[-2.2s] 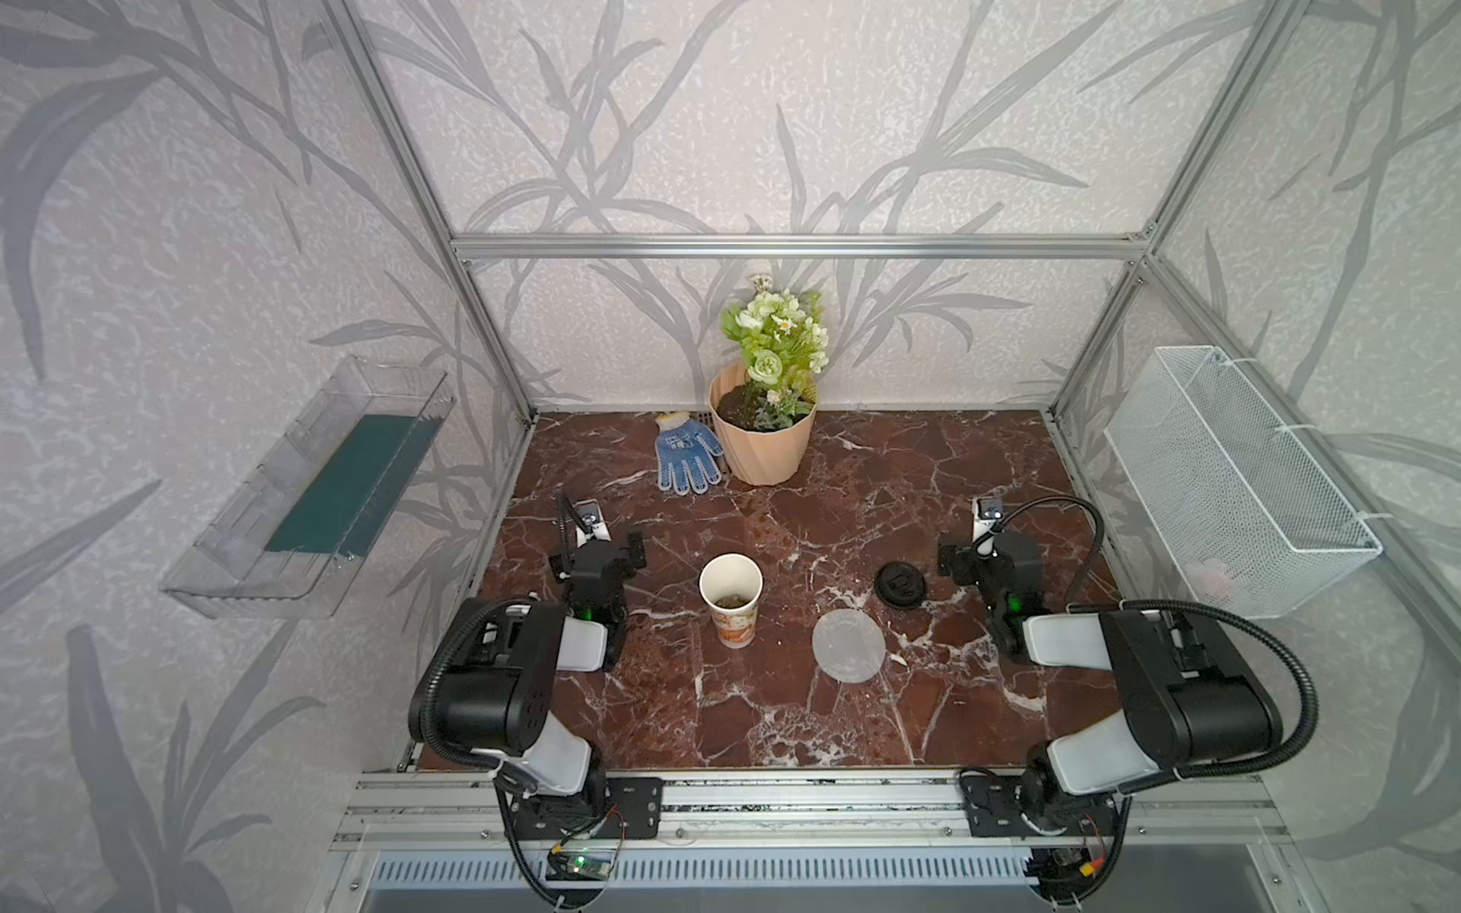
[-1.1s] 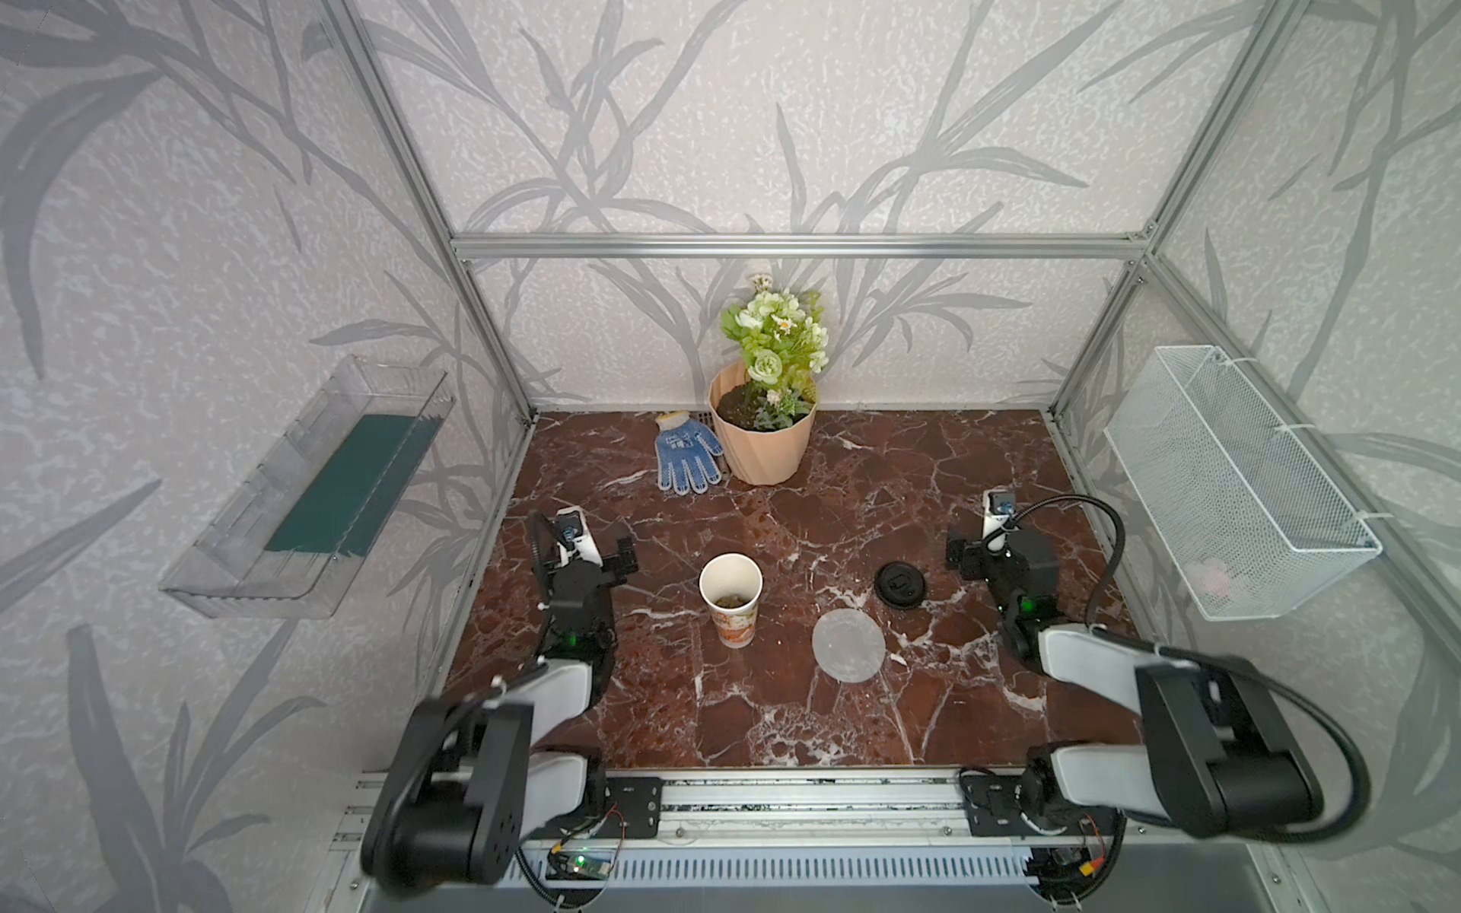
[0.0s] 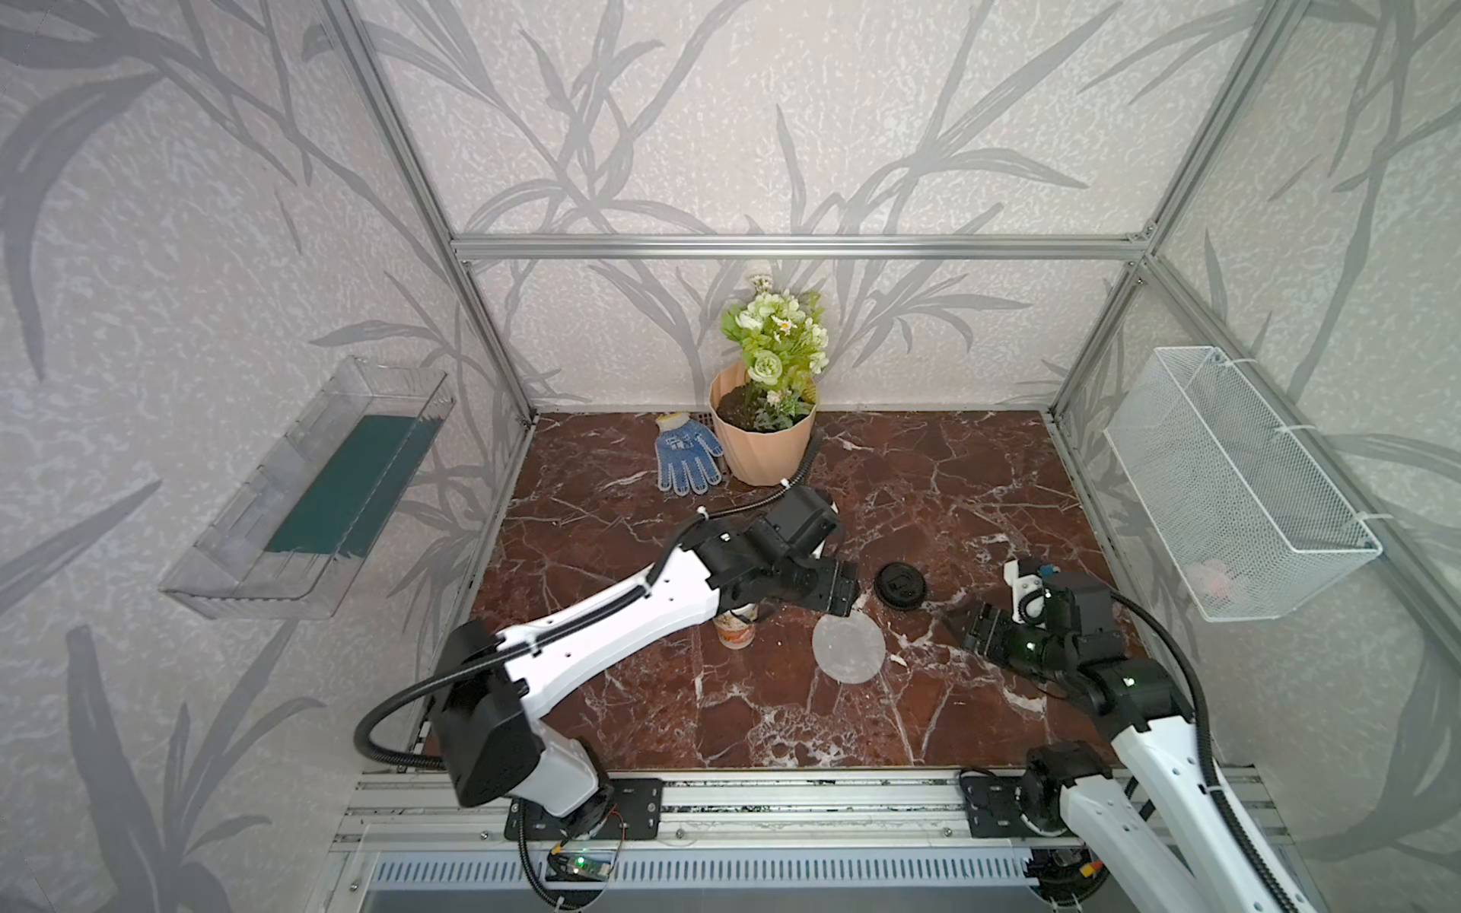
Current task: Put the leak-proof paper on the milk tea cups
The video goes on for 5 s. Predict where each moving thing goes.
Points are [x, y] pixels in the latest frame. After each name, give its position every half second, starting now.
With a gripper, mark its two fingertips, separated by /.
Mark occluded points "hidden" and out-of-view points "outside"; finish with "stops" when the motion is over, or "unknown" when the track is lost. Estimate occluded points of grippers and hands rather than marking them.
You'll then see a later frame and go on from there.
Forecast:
round translucent leak-proof paper: [849, 646] [849, 646] [849, 646] [848, 644] [847, 640] [847, 638] [854, 610] [814, 564] [743, 574] stops
robot's left gripper: [801, 577]/[854, 588] [804, 628]/[845, 636] [808, 635]/[849, 643] [823, 646]/[849, 650] [827, 650]/[849, 653] [827, 650]/[850, 653] [846, 570]/[889, 573] [661, 549]/[704, 529] [655, 573]/[693, 540] [673, 580]/[704, 549] [676, 580]/[706, 549]
robot's right gripper: [943, 618]/[977, 636] [890, 661]/[916, 676] [885, 643]/[908, 658] [870, 629]/[890, 640] [861, 635]/[876, 645] [869, 638]/[869, 639] [876, 618]/[877, 618] [853, 560]/[854, 561] [765, 569]/[766, 569] [758, 571]/[762, 573] [760, 569]/[778, 575]

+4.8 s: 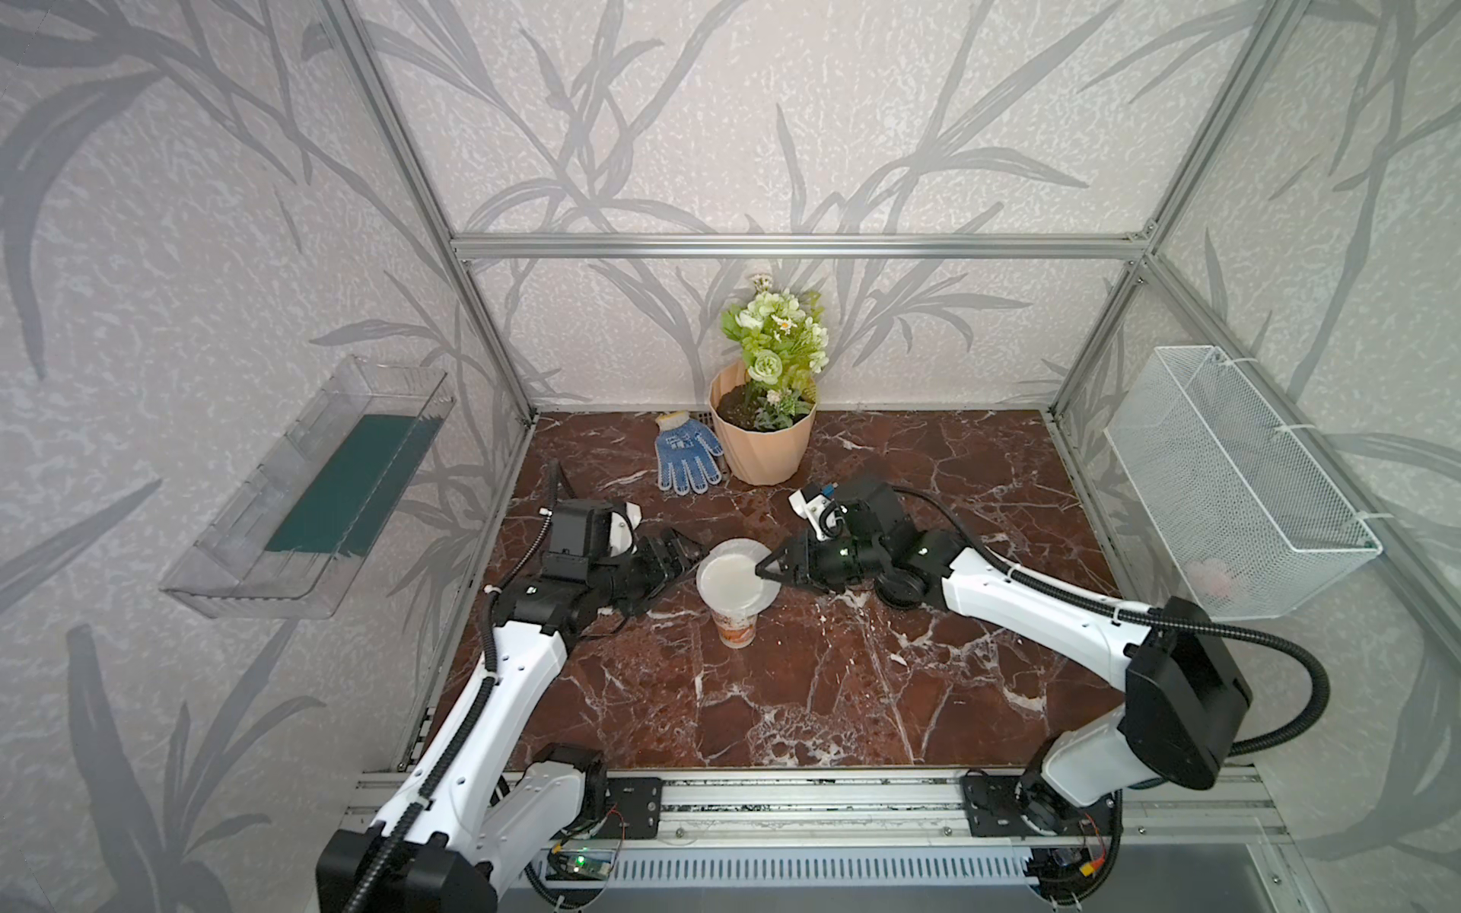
robot's right gripper: [756, 570]/[769, 575] [771, 571]/[785, 575] [773, 576]/[778, 577] [768, 580]/[772, 581] [794, 566]/[815, 566] [883, 578]/[932, 580] [886, 575]/[932, 595] stops

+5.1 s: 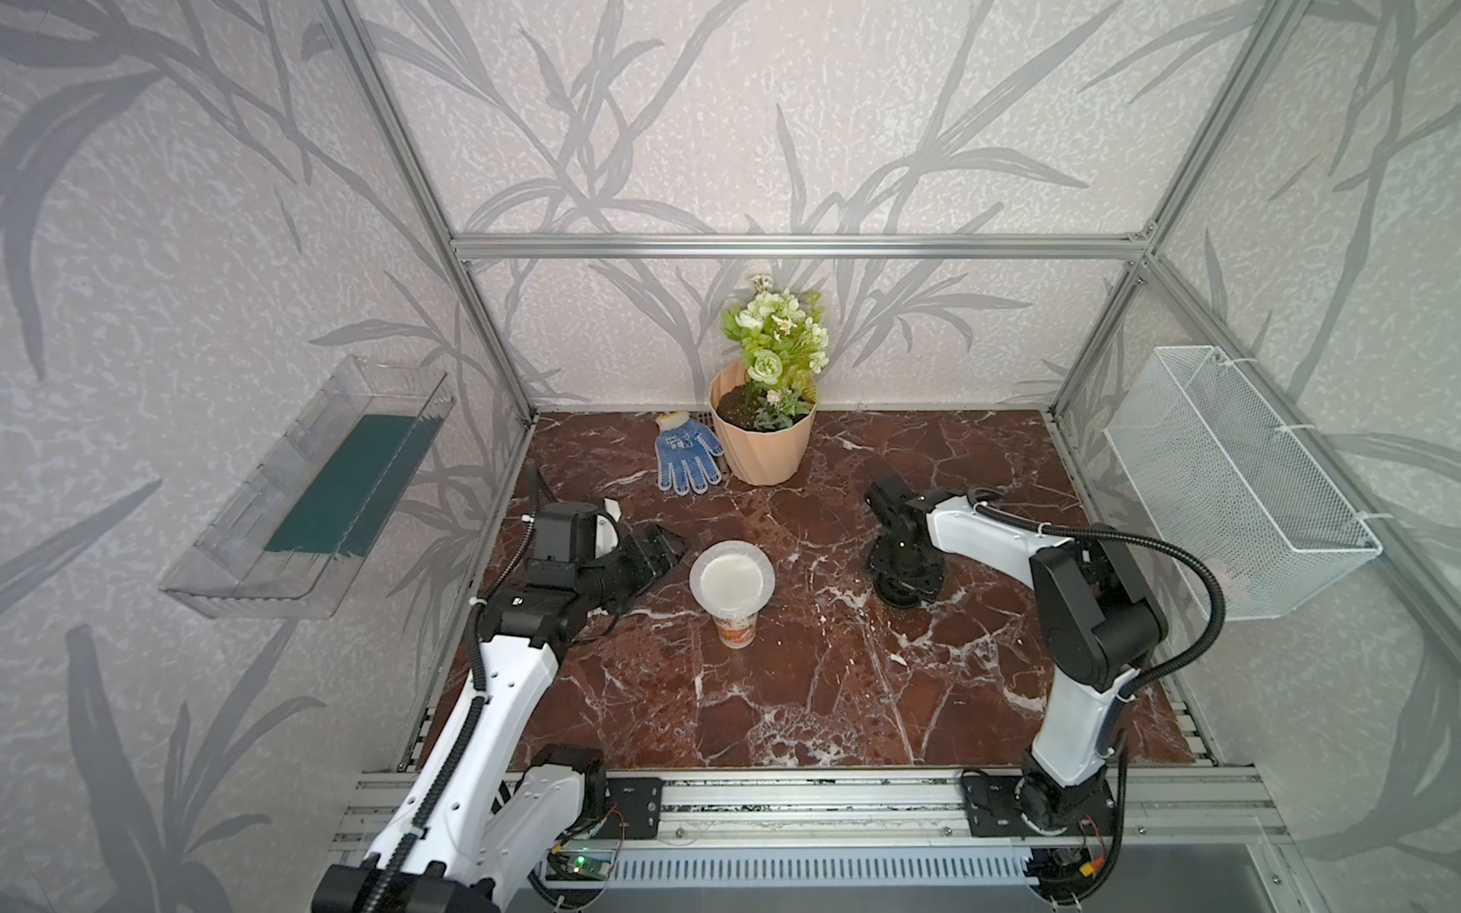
paper milk tea cup: [730, 598] [730, 598] [730, 598] [730, 598] [732, 598] [740, 601] [762, 605] [787, 609] [801, 609] [809, 608] [815, 607]
round translucent leak-proof paper: [733, 580] [733, 580] [733, 580] [733, 580] [734, 580] [740, 581] [763, 585] [789, 588] [804, 589] [811, 589] [817, 589]
black cup lid: [899, 584] [902, 582] [909, 578] [918, 581] [917, 585] [908, 582] [877, 559] [845, 557] [829, 567] [823, 577] [817, 585]
robot's left gripper: [655, 573]/[688, 543] [655, 573]/[688, 543] [643, 604]/[669, 570] [675, 617]/[694, 596] [697, 632]/[713, 615] [705, 632]/[721, 616] [723, 636]/[740, 621] [746, 643]/[764, 629] [771, 643]/[789, 630] [752, 627]/[775, 613] [728, 610]/[752, 595]
robot's right gripper: [880, 574]/[921, 594] [884, 574]/[920, 592] [894, 567]/[932, 582] [902, 572]/[942, 586] [901, 577]/[941, 589] [891, 577]/[932, 585] [857, 553]/[896, 548] [829, 563]/[864, 543] [812, 588]/[842, 559] [806, 595]/[834, 563] [806, 598]/[833, 567]

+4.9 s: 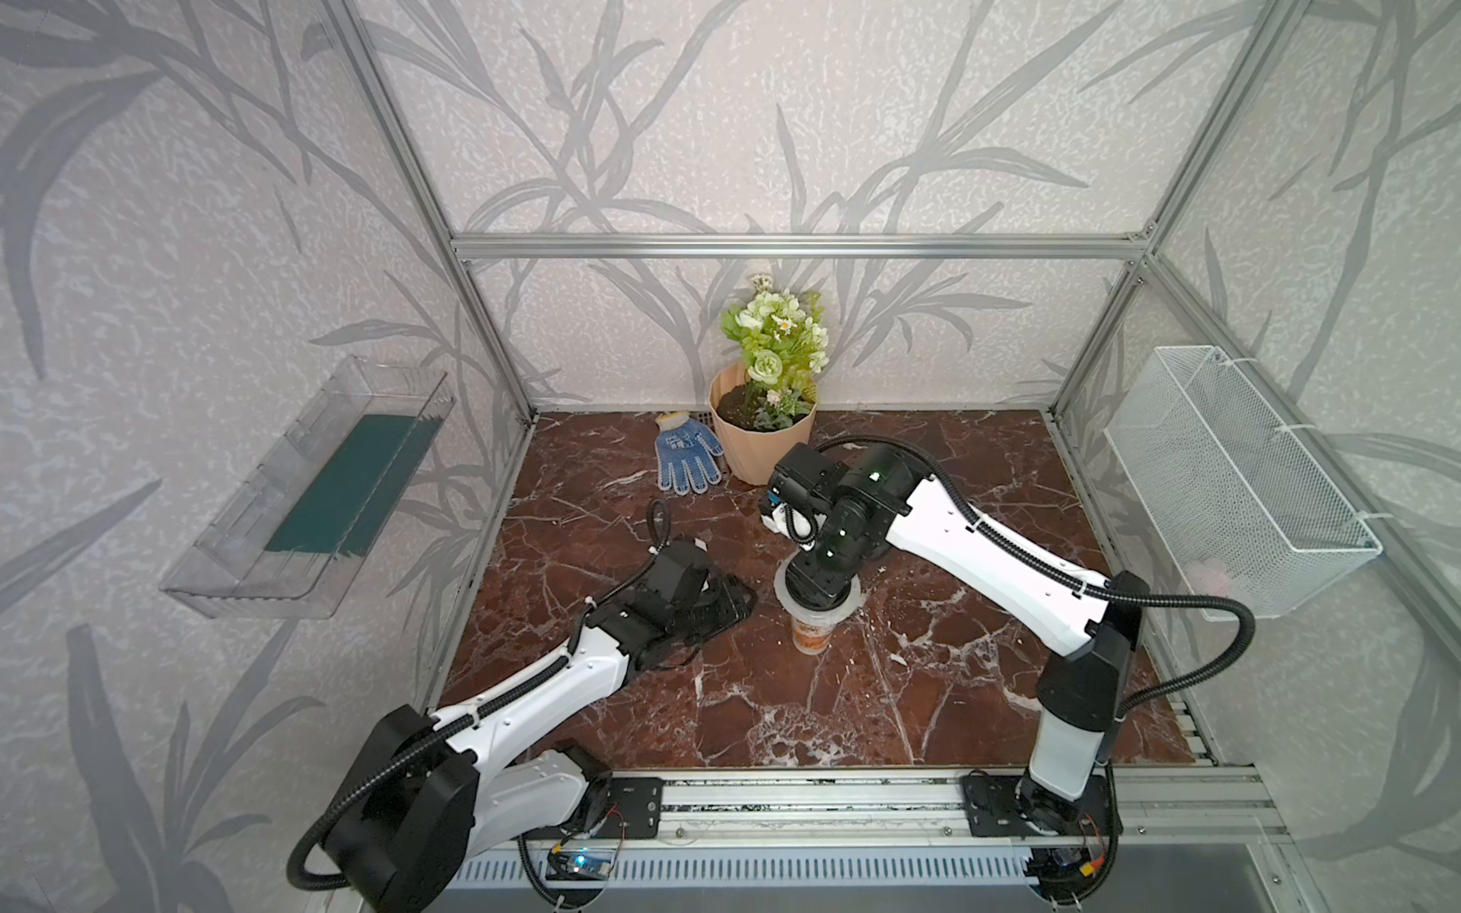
robot's left gripper: [730, 610]/[755, 595] [724, 612]/[749, 596] [720, 613]/[745, 597] [716, 612]/[741, 596] [716, 594]/[745, 573] [750, 582]/[776, 558] [770, 589]/[795, 565] stops

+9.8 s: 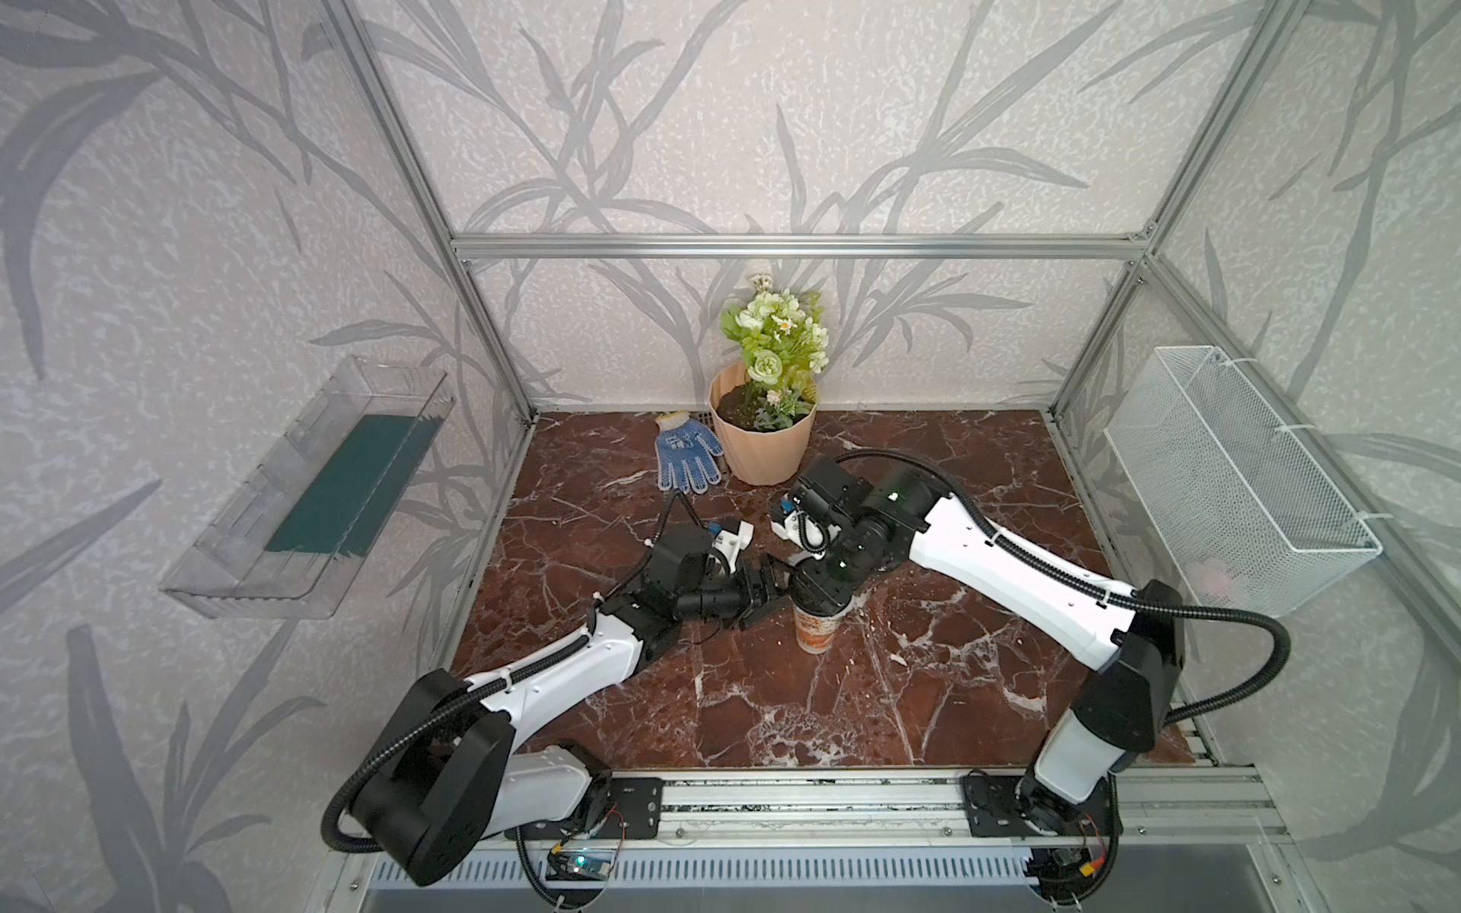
robot's right gripper: [807, 608]/[834, 577] [804, 608]/[837, 571] [801, 596]/[844, 552] [856, 605]/[888, 604] [843, 605]/[864, 615] [844, 607]/[860, 616] [843, 608]/[857, 615] [842, 608]/[854, 615] [846, 589]/[864, 594] [838, 560]/[855, 563] [827, 560]/[841, 562]

